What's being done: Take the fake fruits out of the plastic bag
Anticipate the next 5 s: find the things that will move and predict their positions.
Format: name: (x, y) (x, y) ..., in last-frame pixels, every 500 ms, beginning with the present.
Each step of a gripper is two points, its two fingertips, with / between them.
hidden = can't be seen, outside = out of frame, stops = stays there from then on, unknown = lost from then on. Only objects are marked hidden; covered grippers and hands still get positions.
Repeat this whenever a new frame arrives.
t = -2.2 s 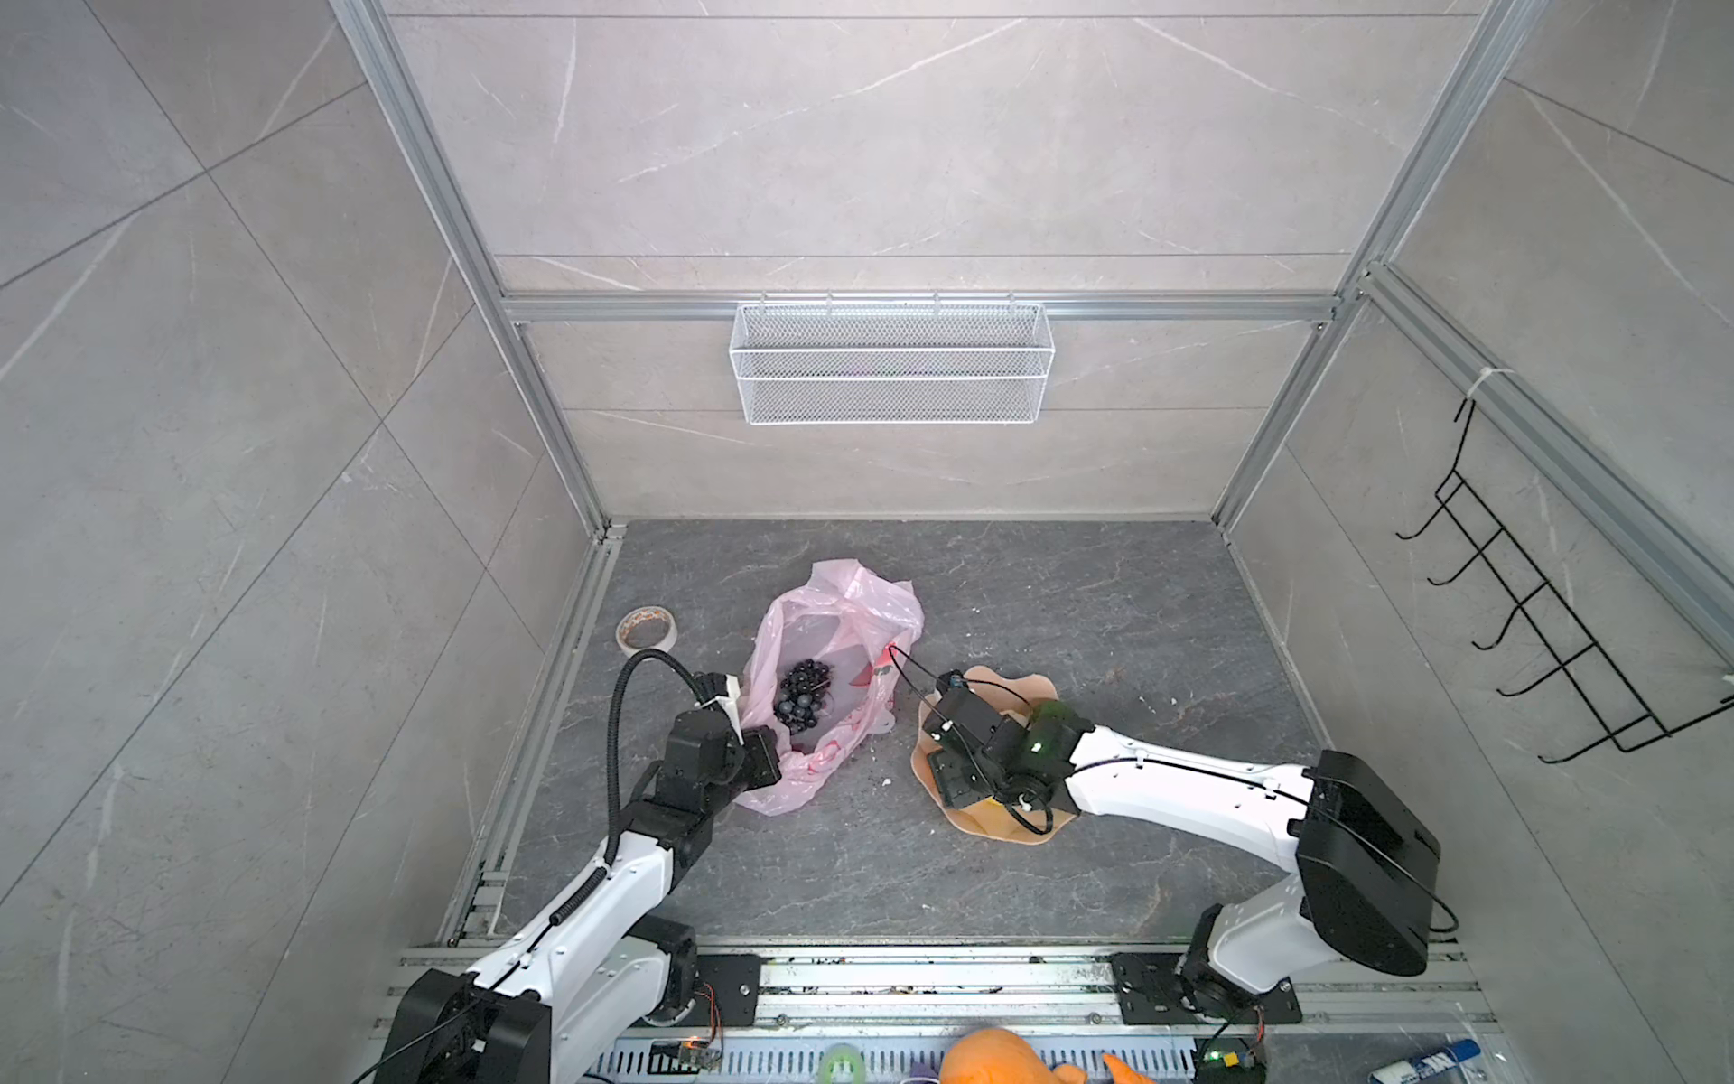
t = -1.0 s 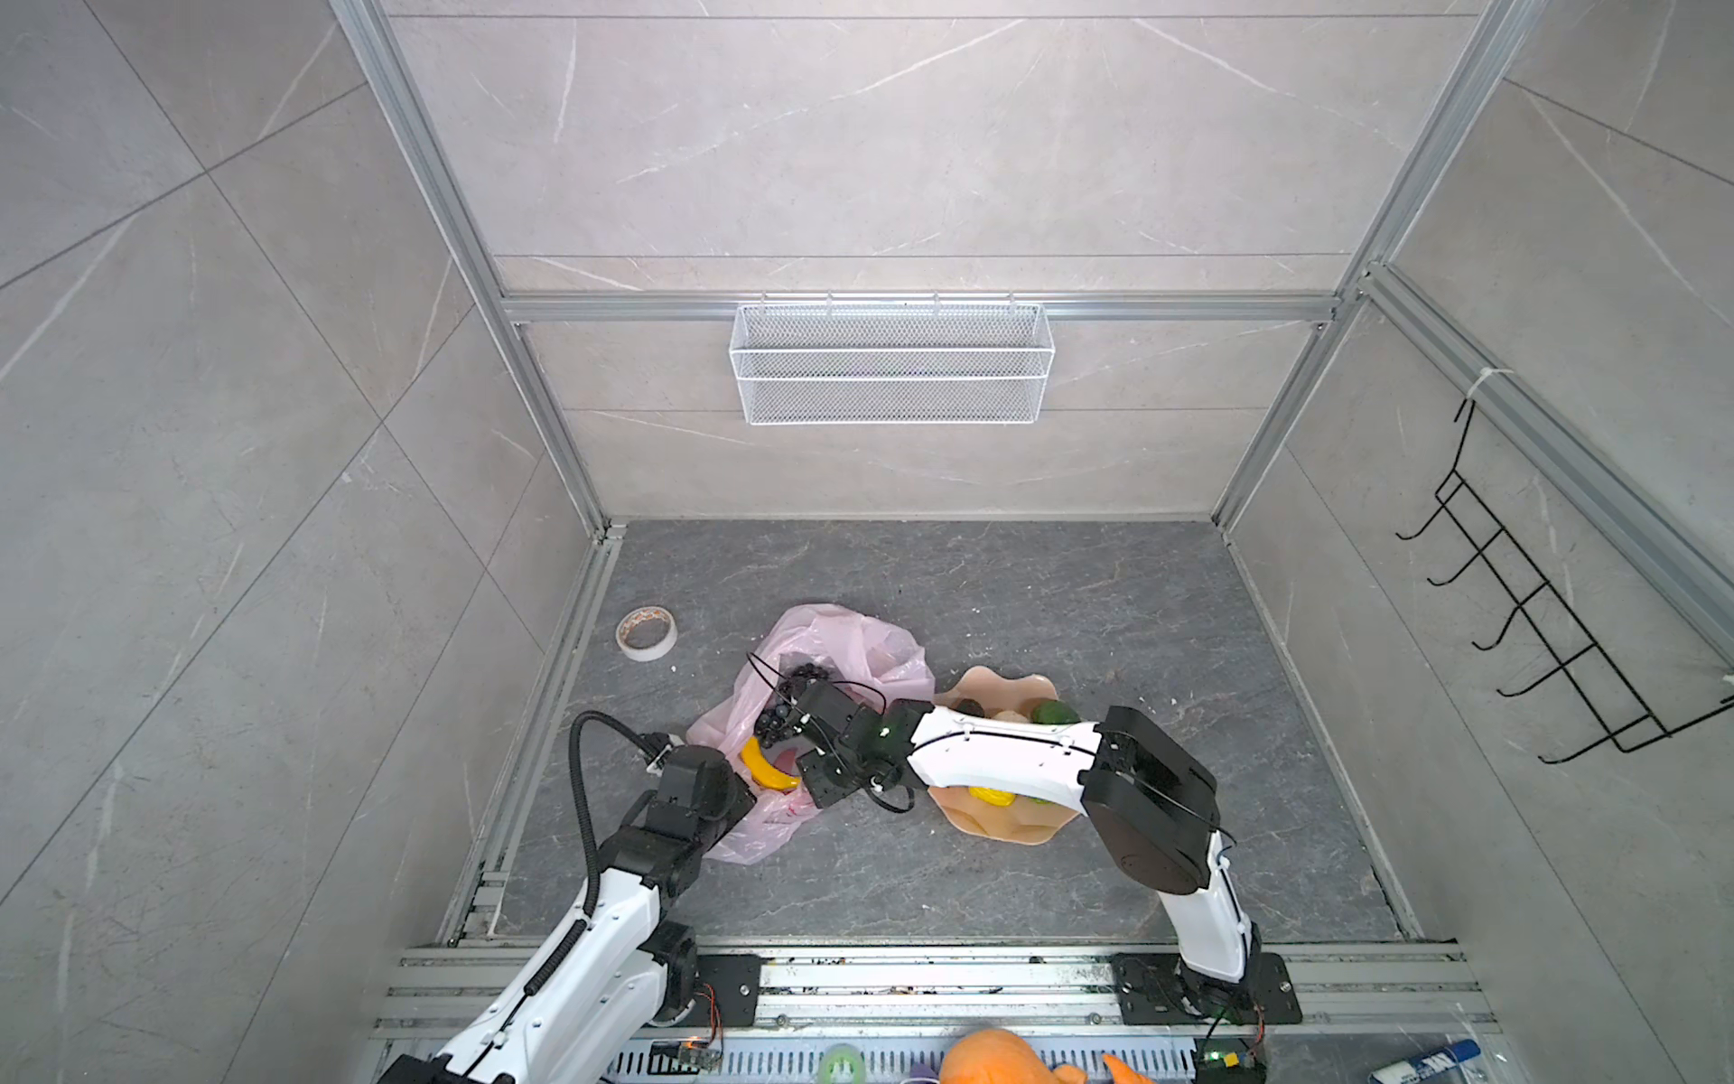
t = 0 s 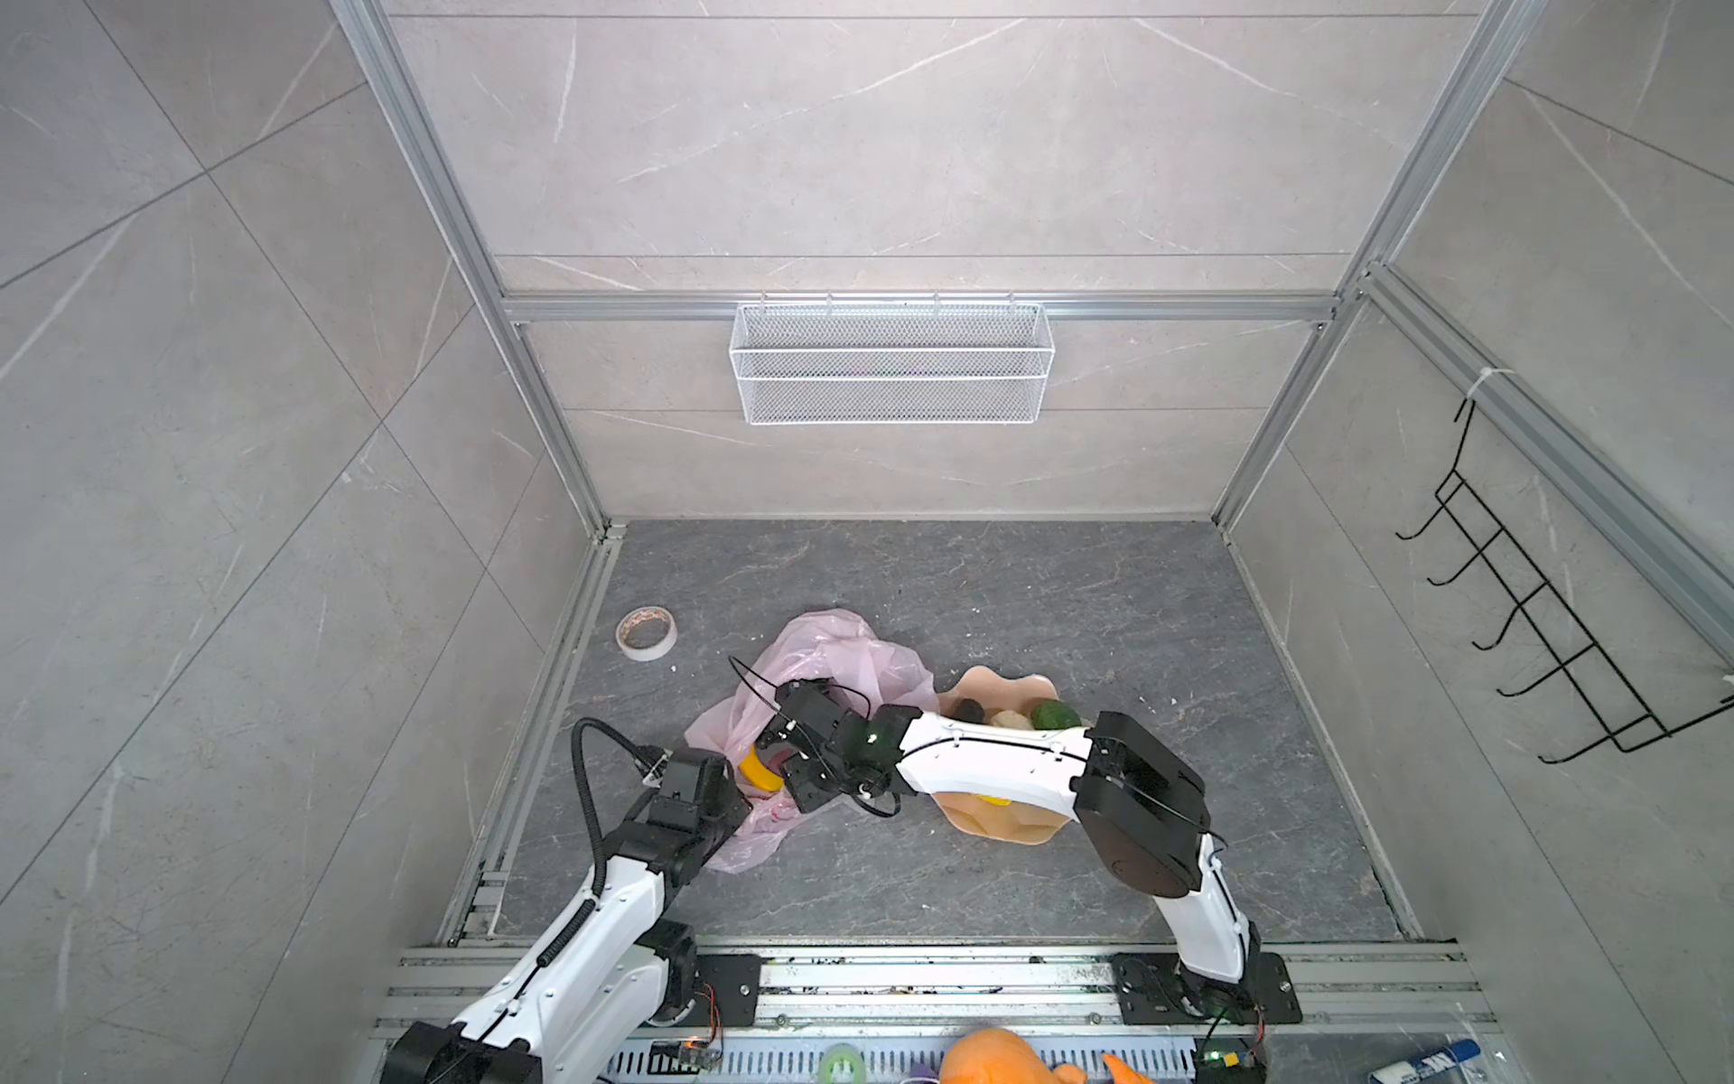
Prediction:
yellow banana: (764, 772) hidden hidden hidden hidden hidden (769, 762) hidden (766, 702) (792, 668) (845, 640)
left gripper: (729, 789)/(737, 797) (729, 789)/(737, 797) (729, 789)/(737, 797) (732, 786)/(740, 794) (734, 780)/(742, 788) (737, 775)/(745, 783) (738, 775)/(746, 783) (740, 774)/(748, 782) (732, 753)/(740, 761) (719, 728)/(727, 736) (708, 716)/(716, 724)
right gripper: (767, 764)/(786, 789) (745, 764)/(764, 786) (734, 762)/(753, 783) (734, 759)/(753, 780) (737, 757)/(755, 778) (739, 756)/(756, 775) (738, 749)/(756, 767) (741, 734)/(758, 752) (759, 722)/(776, 733) (789, 707)/(807, 709) (840, 689)/(859, 685)

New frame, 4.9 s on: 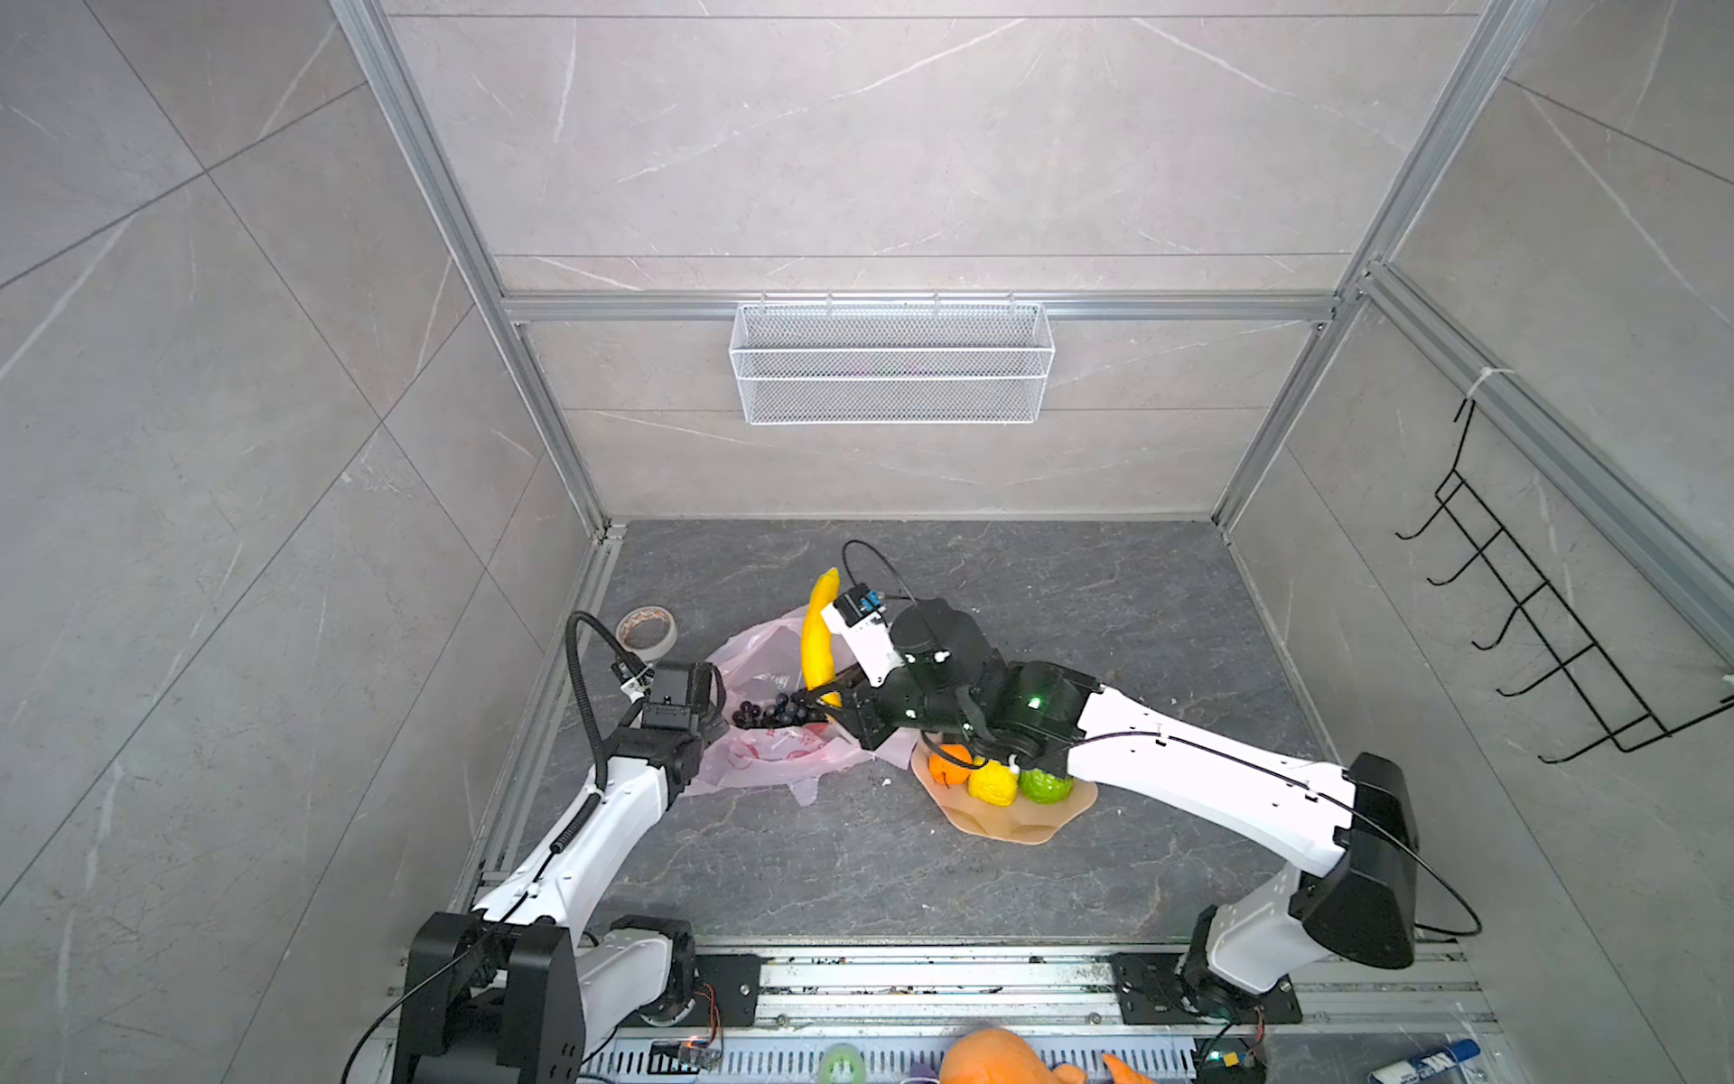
yellow banana: (818, 637) (954, 653) (975, 715) (973, 705) (973, 699) (962, 701) stops
left gripper: (710, 713)/(718, 721) (701, 729)/(709, 737) (707, 737)/(715, 745) (710, 737)/(718, 745) (710, 737)/(718, 745) (712, 737)/(720, 745) (713, 737)/(721, 745) (713, 737)/(721, 745) (732, 731)/(740, 739) (732, 756)/(740, 764) (723, 783)/(732, 791)
right gripper: (816, 688)/(835, 683) (937, 691)/(956, 692) (956, 718)/(978, 724) (948, 710)/(970, 721) (937, 707)/(962, 721) (923, 715)/(950, 729) (921, 715)/(948, 730) (924, 710)/(951, 726) (812, 712)/(827, 738) (769, 729)/(786, 759) (794, 723)/(807, 753)

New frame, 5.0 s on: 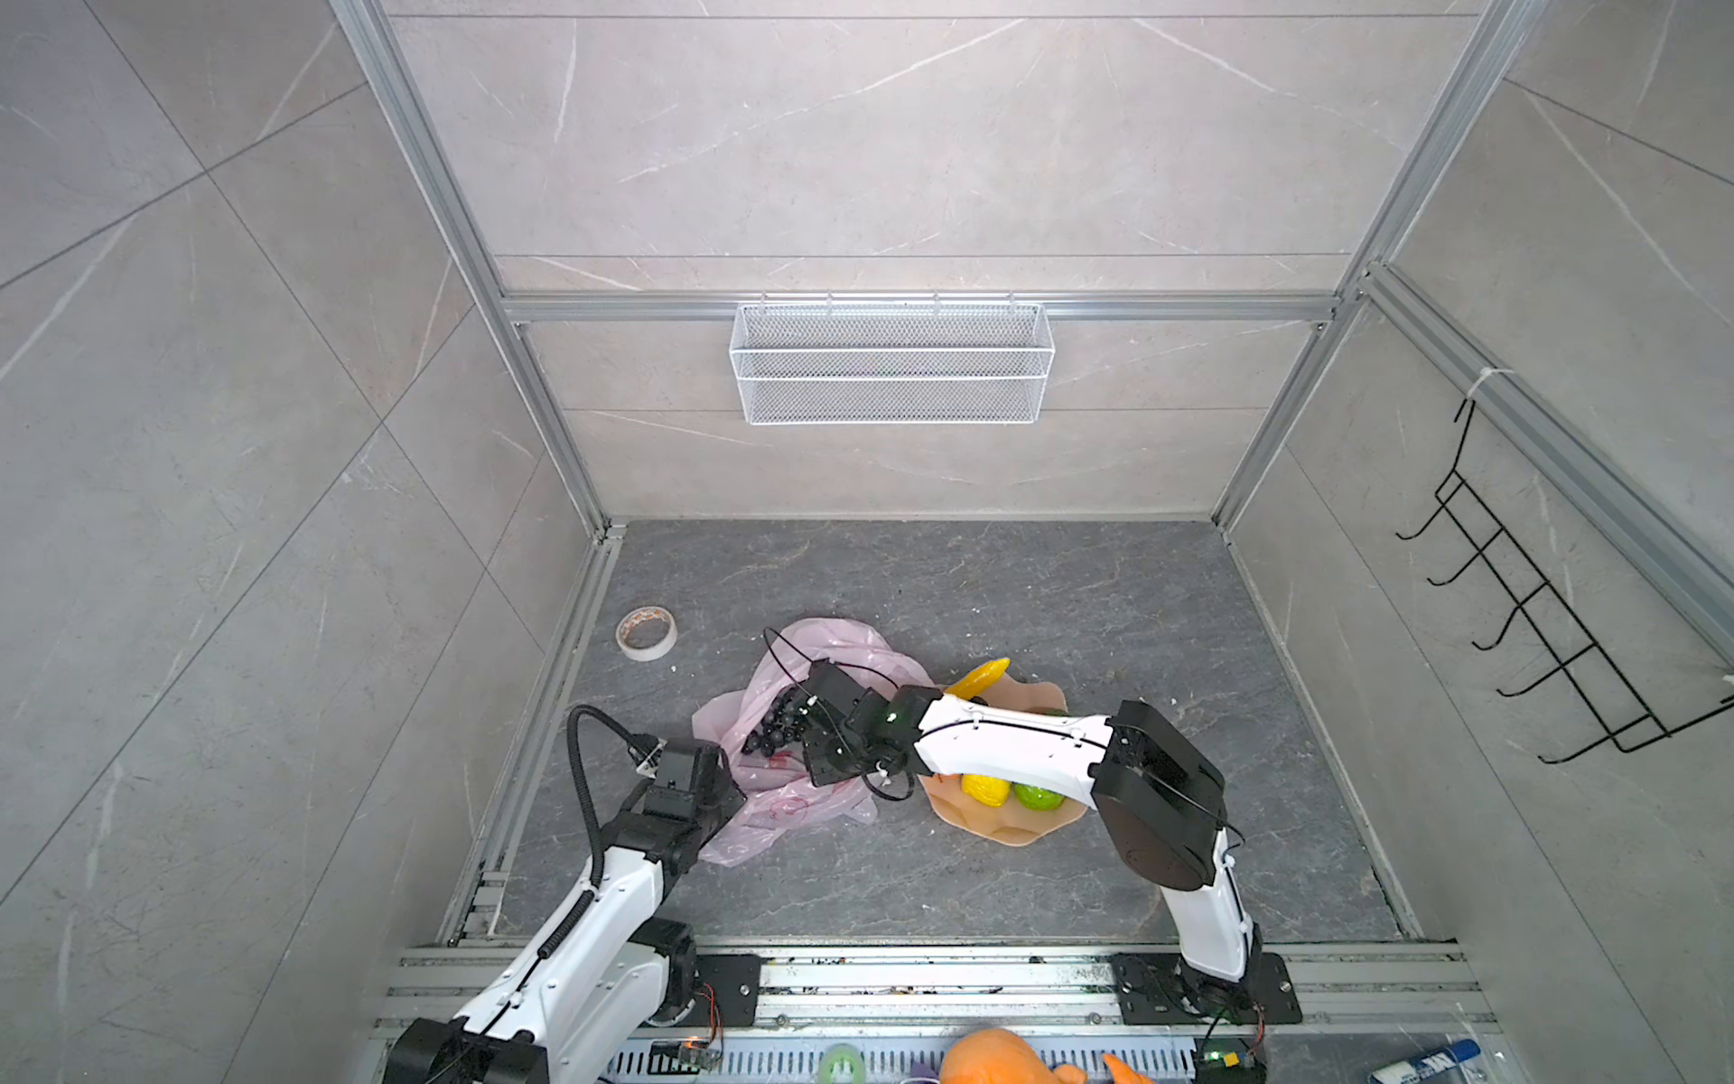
left gripper: (723, 783)/(732, 791) (729, 780)/(737, 789) (729, 780)/(737, 789) (729, 780)/(737, 789) (729, 780)/(737, 789) (729, 780)/(737, 789) (736, 780)/(744, 788) (761, 778)/(769, 786) stops
right gripper: (794, 724)/(807, 753) (821, 686)/(829, 713) (822, 682)/(830, 709) (823, 679)/(831, 706) (822, 680)/(830, 707) (821, 680)/(829, 707) (820, 678)/(828, 705) stops

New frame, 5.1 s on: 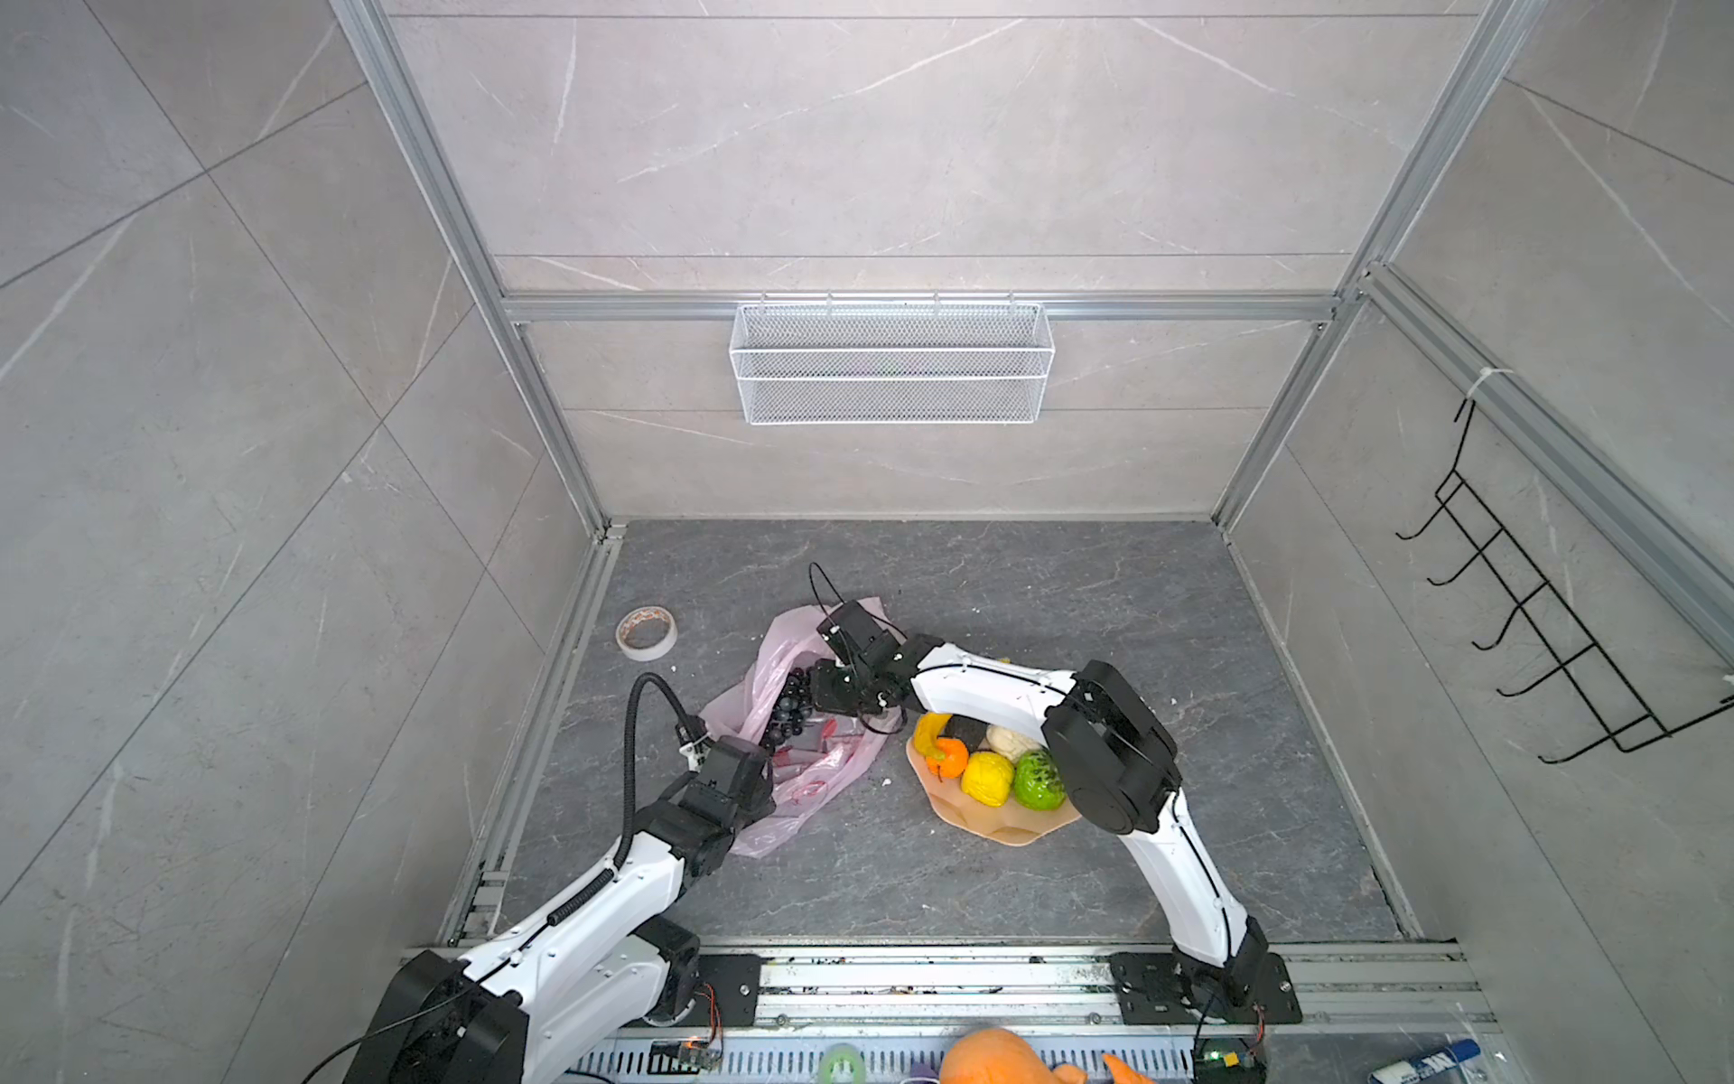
pink plastic bag: (799, 724) (799, 721) (805, 721) (805, 711) (801, 698) (787, 679) stops
dark grape bunch: (788, 707) (788, 702) (797, 705) (828, 683) (861, 656) (923, 649) (978, 717) (988, 761) (978, 775) (975, 763) (979, 751)
left gripper: (761, 775)/(769, 783) (761, 775)/(769, 783) (761, 764)/(769, 772) (765, 731)/(773, 739) (751, 704)/(759, 712) (715, 694)/(723, 702) (702, 707)/(710, 715) stops
right gripper: (807, 677)/(816, 699) (807, 672)/(813, 688) (821, 669)/(826, 683) (840, 654)/(846, 667) (867, 628)/(872, 641) (926, 614)/(928, 627) (988, 673)/(991, 686) (996, 725)/(1002, 739) (991, 733)/(1000, 750) (992, 709)/(1005, 730) (1006, 688)/(1016, 714)

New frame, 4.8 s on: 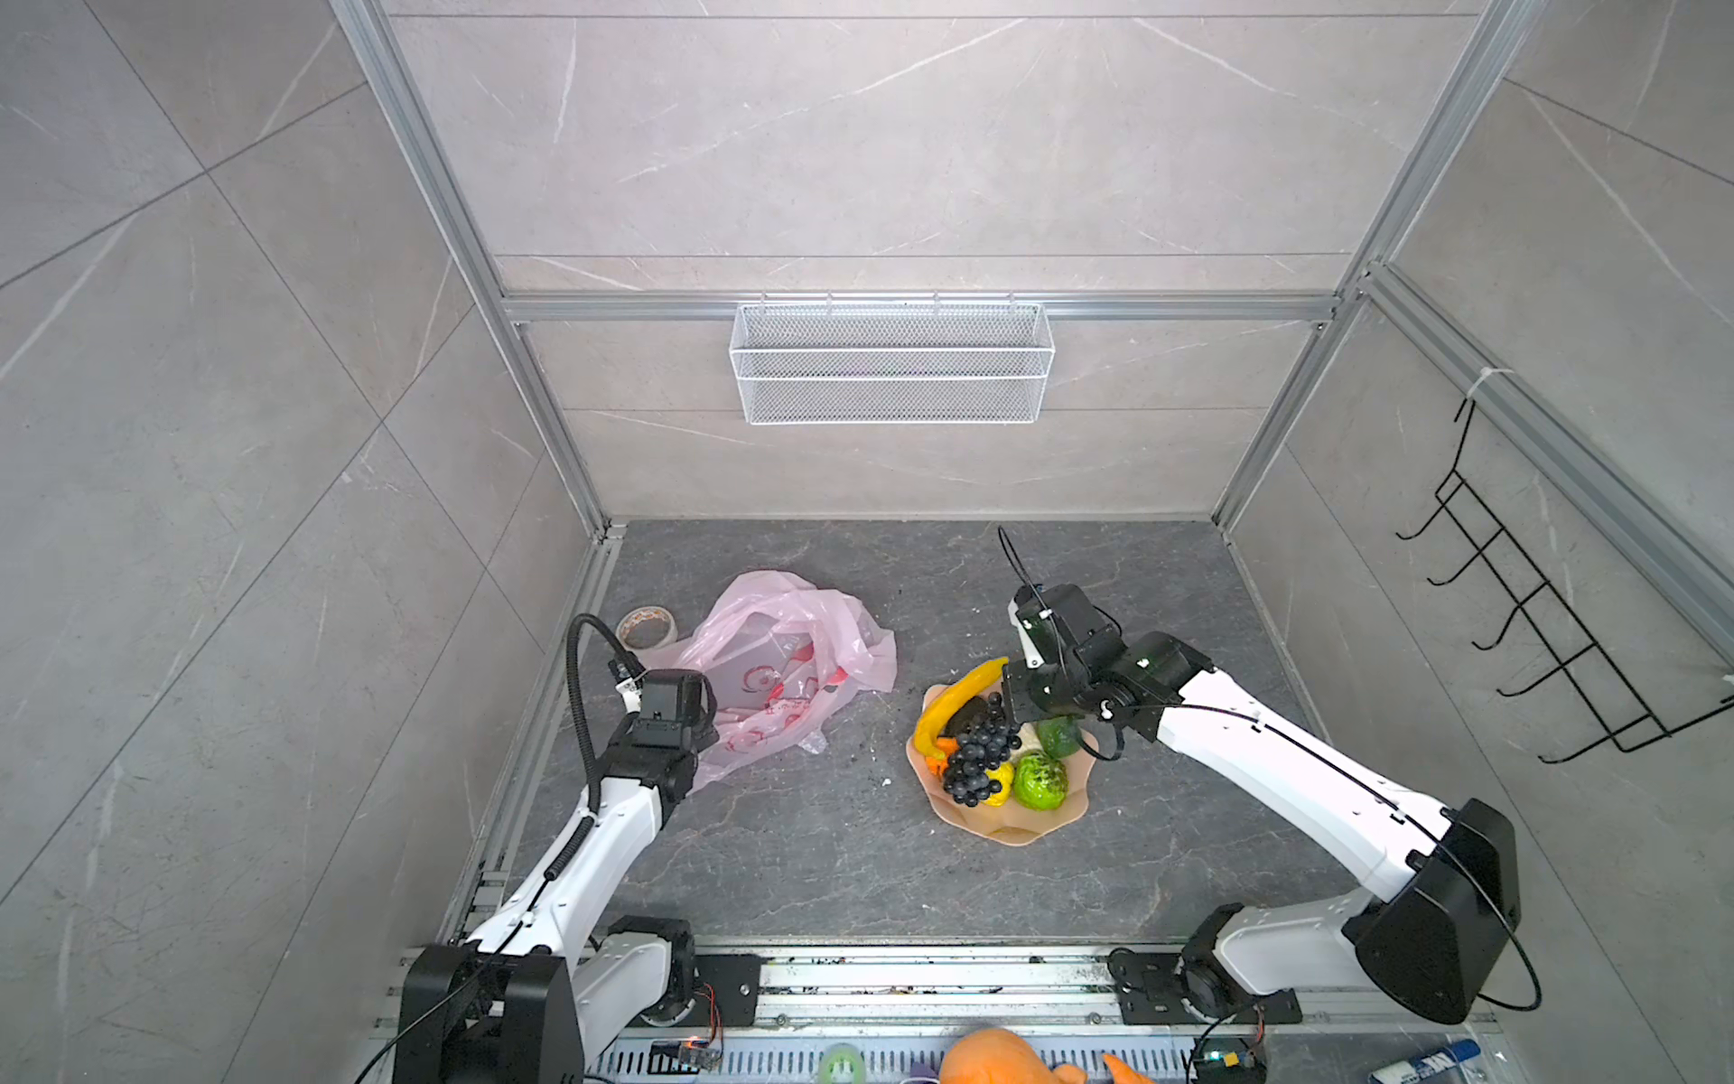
pink plastic bag: (783, 672) (788, 671) (799, 662) (872, 598) (923, 548) stops
yellow banana: (954, 696) (954, 696) (954, 696) (954, 696) (954, 696) (954, 696) (954, 696) (949, 694) (923, 682) (898, 671) (876, 661)
dark grape bunch: (978, 753) (980, 747) (981, 743) (981, 743) (981, 743) (981, 743) (981, 743) (976, 740) (949, 726) (923, 713) (901, 701)
tan scalloped bowl: (1002, 759) (1002, 759) (1002, 759) (1002, 759) (1002, 759) (1002, 759) (1002, 759) (997, 756) (972, 741) (947, 727) (925, 715)
left gripper: (702, 707)/(710, 715) (706, 706)/(714, 714) (718, 692)/(726, 700) (788, 598)/(797, 606) (848, 538)/(856, 546) (855, 557)/(860, 578) (889, 674)/(893, 697) (917, 762)/(920, 781) (895, 751)/(899, 768) (874, 740)/(878, 755) (849, 728)/(854, 742)
right gripper: (1005, 691)/(1016, 715) (1007, 684)/(1016, 711) (1018, 676)/(1026, 707) (1083, 698)/(1087, 731) (1106, 707)/(1109, 741) (1104, 709)/(1107, 745) (1089, 709)/(1094, 744) stops

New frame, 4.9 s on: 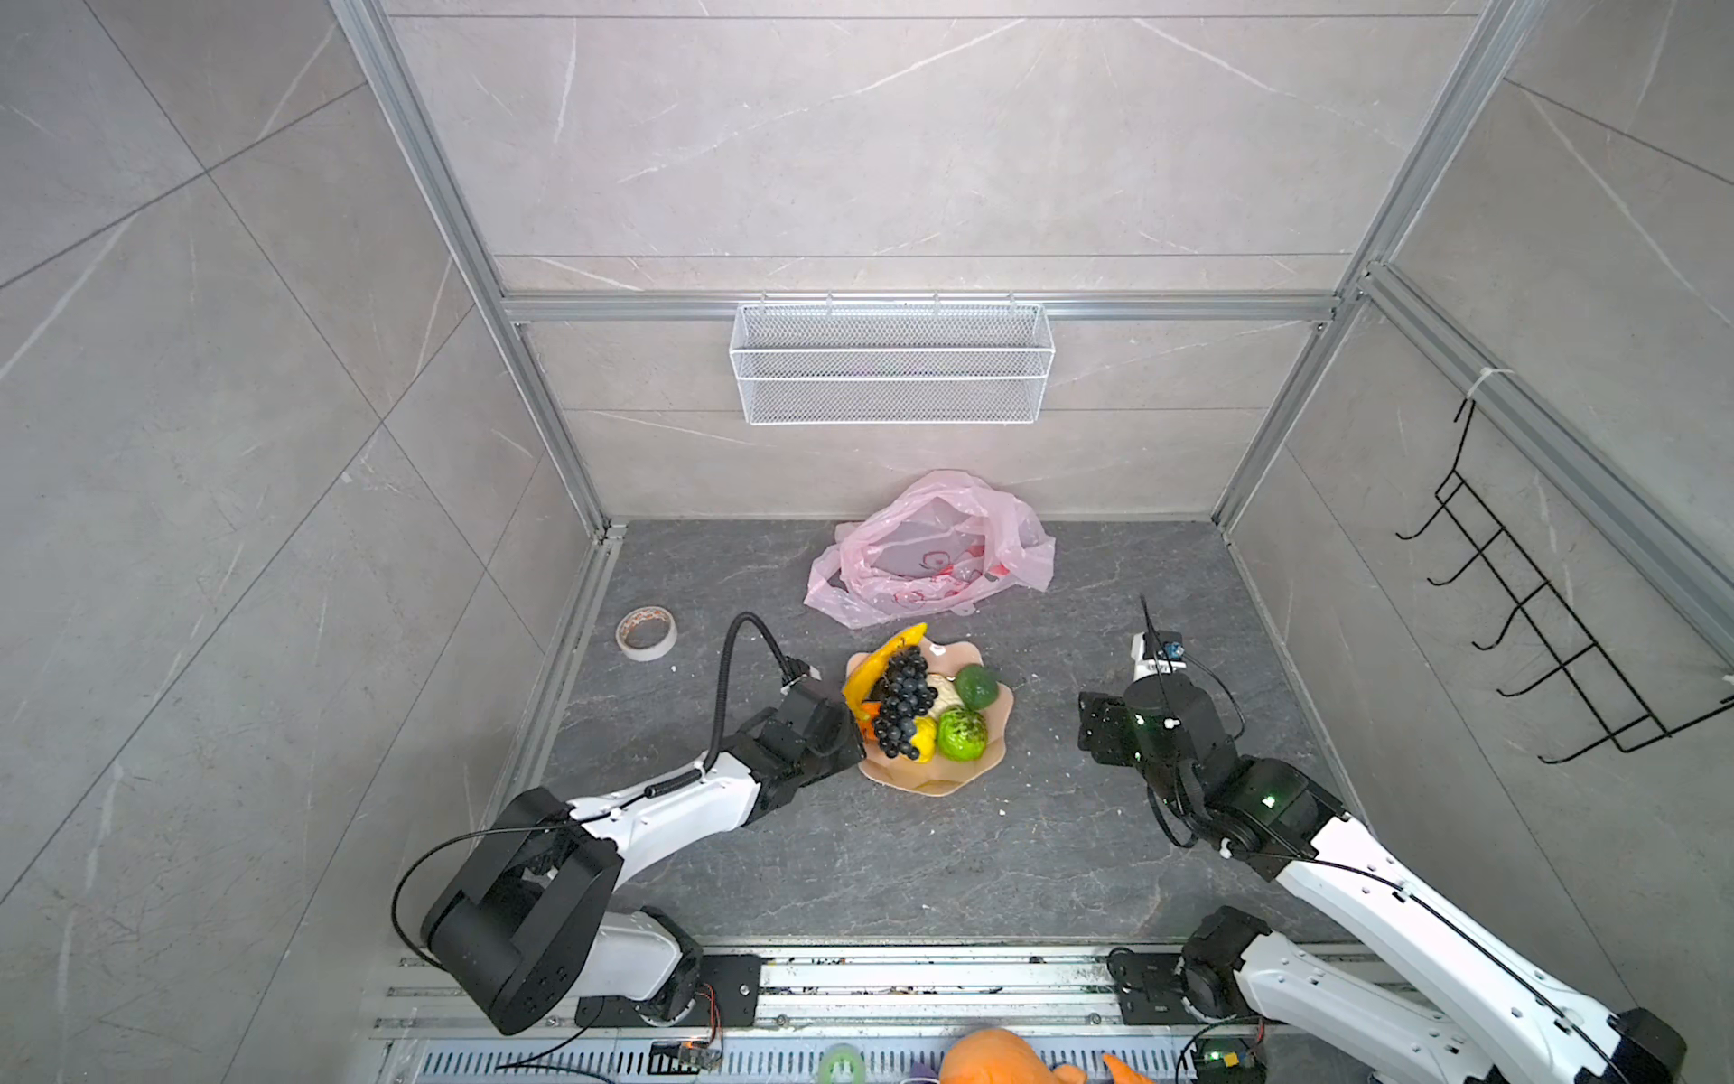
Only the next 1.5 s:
left gripper: (856, 732)/(862, 745) (818, 712)/(824, 731) (781, 693)/(786, 716) (750, 677)/(756, 705)
right gripper: (1081, 707)/(1084, 743) (1095, 688)/(1097, 721) (1108, 669)/(1111, 700) (1119, 653)/(1122, 683)

